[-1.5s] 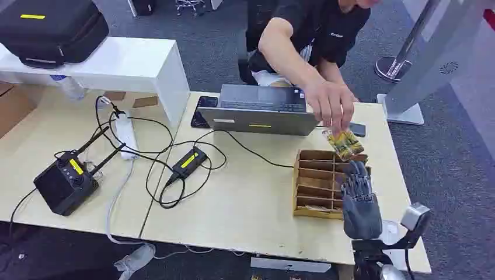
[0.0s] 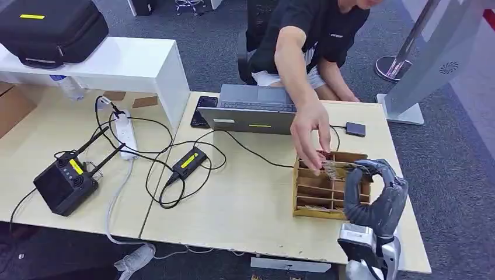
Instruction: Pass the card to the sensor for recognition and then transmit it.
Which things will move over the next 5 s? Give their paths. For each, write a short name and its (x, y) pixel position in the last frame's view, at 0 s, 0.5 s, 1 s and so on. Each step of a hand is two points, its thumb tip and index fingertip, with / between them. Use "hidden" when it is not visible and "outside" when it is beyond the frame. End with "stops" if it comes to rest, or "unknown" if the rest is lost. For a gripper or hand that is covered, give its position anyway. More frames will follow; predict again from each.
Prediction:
yellow printed card: (339, 168) (371, 194) (404, 220) (400, 221) (396, 222) (373, 197) (332, 122) (315, 65) (294, 63) (249, 66) (264, 75)
robot hand: (358, 169)/(355, 163) (386, 195)/(382, 187) (414, 221)/(408, 211) (406, 221)/(398, 210) (398, 220)/(388, 209) (375, 193)/(367, 182) (338, 116)/(338, 106) (321, 58)/(325, 49) (316, 83)/(317, 68) (315, 151)/(311, 119) (346, 211)/(381, 168)
human hand on the left: (327, 151)/(323, 163) (312, 110)/(311, 119) (297, 69)/(298, 74) (295, 72)/(295, 77) (292, 75)/(293, 80) (287, 67)/(288, 74) (291, 58)/(292, 68) (308, 69)/(310, 78) (294, 68)/(296, 77) (250, 65)/(251, 76) (263, 71)/(262, 79)
human hand on the right: (348, 101)/(357, 102) (323, 85)/(327, 89) (299, 69)/(297, 76) (296, 71)/(294, 78) (294, 74)/(292, 81) (294, 76)/(292, 83) (295, 78)/(294, 84) outside (295, 80)/(292, 84) (295, 80)/(292, 85) (290, 78)/(288, 84)

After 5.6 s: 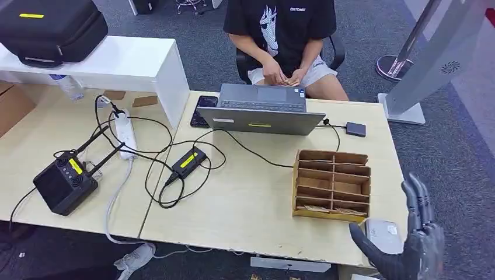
robot hand: (352, 225)/(405, 183) (324, 226)/(343, 181) (329, 230)/(340, 185) (335, 230)/(345, 186) (341, 230)/(350, 187) (348, 226)/(355, 189) (360, 209)/(361, 200) (363, 210)/(363, 202) (360, 208)/(363, 194) (354, 209)/(359, 189) (336, 223)/(341, 193)

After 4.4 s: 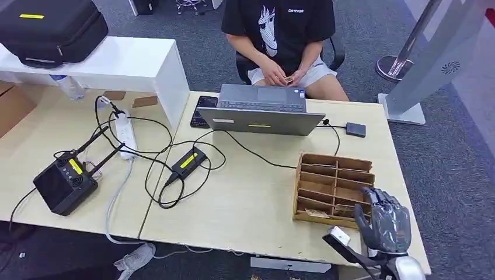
robot hand: (357, 206)/(363, 188) (339, 220)/(344, 192) (321, 235)/(326, 196) (307, 245)/(311, 198) (310, 237)/(312, 192) (310, 231)/(313, 188) (312, 229)/(315, 186) (316, 227)/(318, 188) (319, 222)/(319, 198) (322, 216)/(321, 208) (323, 212)/(321, 205)

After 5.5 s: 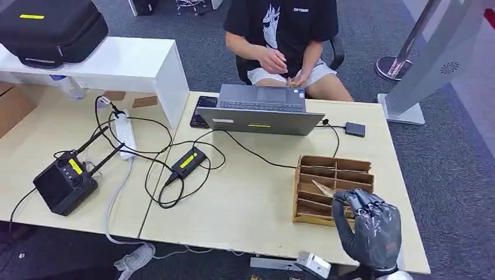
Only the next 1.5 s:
pale printed card: (326, 190) (330, 118) (313, 86) (294, 94)
robot hand: (337, 201)/(336, 195) (341, 122)/(341, 114) (322, 91)/(321, 82) (303, 101)/(302, 93)
human hand on the left: (285, 60)/(286, 69) (305, 63)/(301, 76) (316, 84)/(312, 90) (298, 93)/(294, 98)

